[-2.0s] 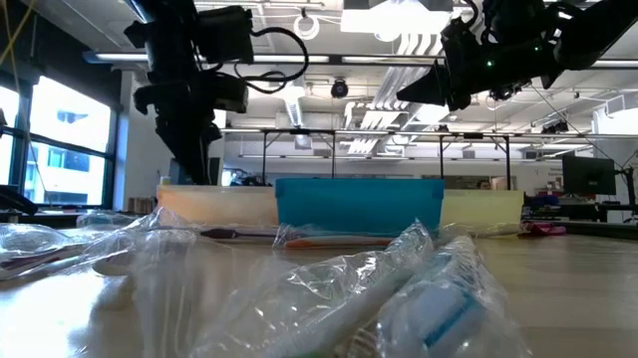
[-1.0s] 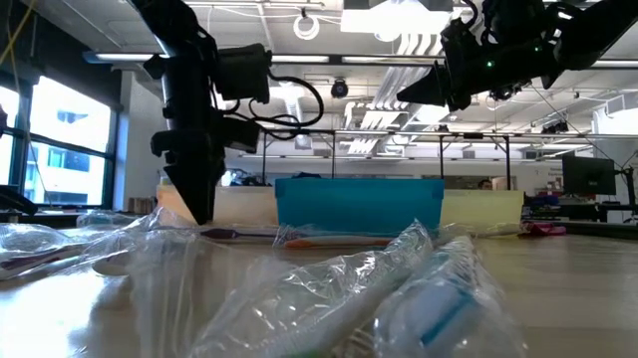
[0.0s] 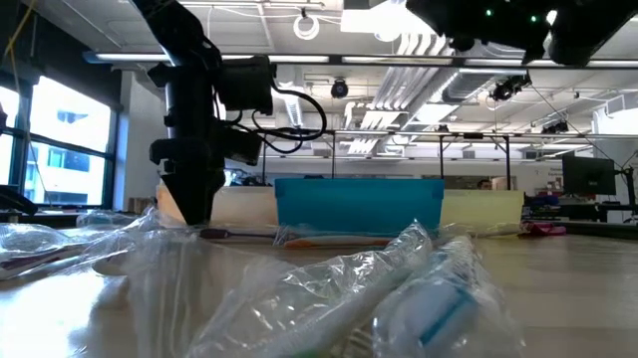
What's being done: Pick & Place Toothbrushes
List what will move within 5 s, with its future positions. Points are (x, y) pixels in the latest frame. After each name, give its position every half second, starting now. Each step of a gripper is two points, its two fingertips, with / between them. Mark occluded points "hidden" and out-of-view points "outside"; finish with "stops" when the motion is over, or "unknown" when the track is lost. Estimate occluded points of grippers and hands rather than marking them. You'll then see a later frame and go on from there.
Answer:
wrapped dark blue toothbrush: (153, 223) (153, 223) (153, 223) (152, 223) (151, 223) (151, 223) (181, 152) (235, 125) (239, 168) (230, 186) hidden
robot's left gripper: (197, 244)/(192, 245) (196, 245)/(192, 245) (196, 245)/(191, 245) (195, 245)/(191, 246) (194, 245)/(193, 245) (195, 231)/(195, 232) (228, 145)/(228, 144) (263, 104)/(263, 103) (250, 168)/(251, 168) (236, 176)/(239, 176) (232, 177)/(248, 174)
robot's right gripper: (406, 4)/(406, 4) (388, 29)/(388, 29) (390, 44)/(390, 44) (399, 55)/(399, 55) (400, 70)/(400, 70) stops

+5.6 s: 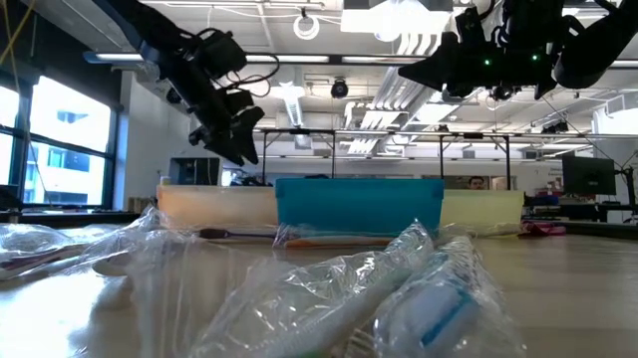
robot's left gripper: (241, 165)/(254, 163) (217, 143)/(229, 140) (194, 122)/(205, 117) (207, 112)/(214, 106) (211, 101)/(214, 94) (212, 100)/(213, 91) (213, 99)/(213, 87) (213, 97)/(211, 82) (212, 99)/(210, 86) (211, 101)/(209, 87) (209, 101)/(208, 78)

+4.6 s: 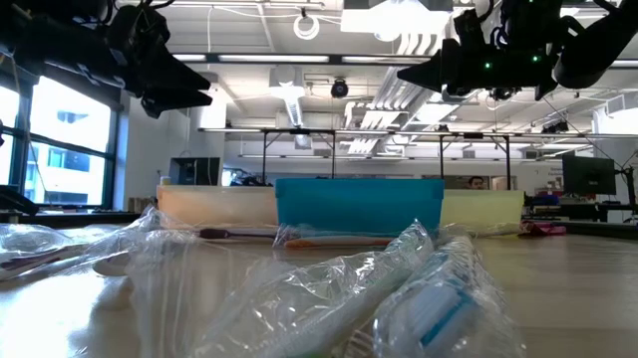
robot's left gripper: (211, 101)/(210, 86) (209, 102)/(209, 77) (213, 81)/(209, 54) (207, 78)/(203, 52) (211, 74)/(210, 50) (184, 130)/(183, 116) (143, 176)/(135, 167) (186, 149)/(179, 145) (189, 143)/(182, 136) (162, 126)/(148, 118) (119, 134)/(95, 124)
robot's right gripper: (398, 75)/(398, 75) (398, 76)/(398, 76) (398, 78)/(398, 78) (398, 79)/(398, 79) (398, 80)/(398, 80) (398, 83)/(398, 83) (398, 89)/(398, 89) (398, 90)/(398, 90) stops

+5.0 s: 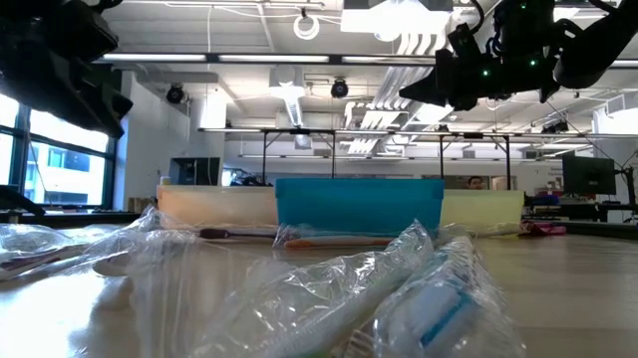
robot's left gripper: (119, 134)/(95, 124) (148, 84)/(134, 60) (152, 84)/(145, 56) (144, 112)/(160, 86) (115, 109)/(147, 89) (58, 84)/(97, 78) (30, 130)/(71, 131) (8, 145)/(52, 150) (65, 157)/(102, 157) (39, 157)/(77, 160) outside/(36, 190)
robot's right gripper: (400, 94)/(400, 94) (400, 94)/(400, 94) (396, 82)/(396, 82) (398, 54)/(398, 54) (396, 65)/(396, 66) (396, 68)/(396, 68) (396, 72)/(396, 72) stops

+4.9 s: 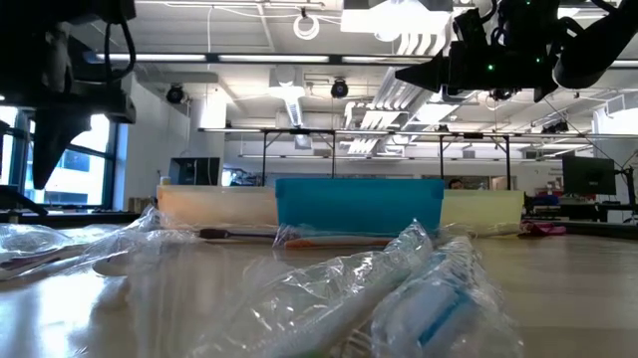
robot's left gripper: outside/(33, 188) (17, 184)/(58, 180) (2, 180)/(50, 177) outside/(27, 190) outside/(22, 209) outside/(37, 237) outside/(34, 234) outside outside/(10, 219) outside/(6, 229) (24, 235)/(66, 227)

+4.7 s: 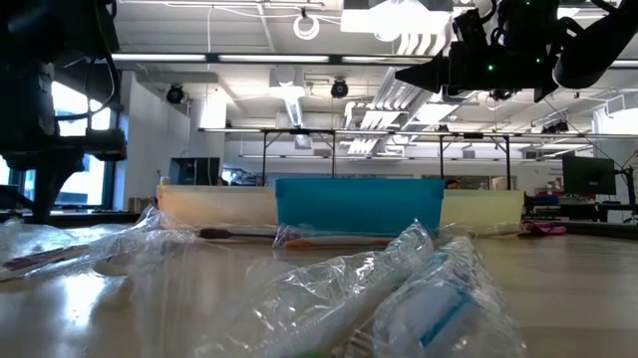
wrapped pale toothbrush: (19, 239) (23, 237) (21, 237) (22, 237) (23, 236) (39, 222) (90, 198) (150, 172) (209, 146) (268, 128) (313, 134)
robot's left gripper: outside/(30, 232) (21, 235)/(64, 228) (1, 237)/(46, 232) (12, 236)/(48, 231) (33, 233)/(37, 233) (71, 220)/(74, 220) (115, 168)/(117, 167) (173, 103)/(174, 102) (207, 123)/(208, 122) (270, 105)/(270, 104) (314, 123)/(314, 122)

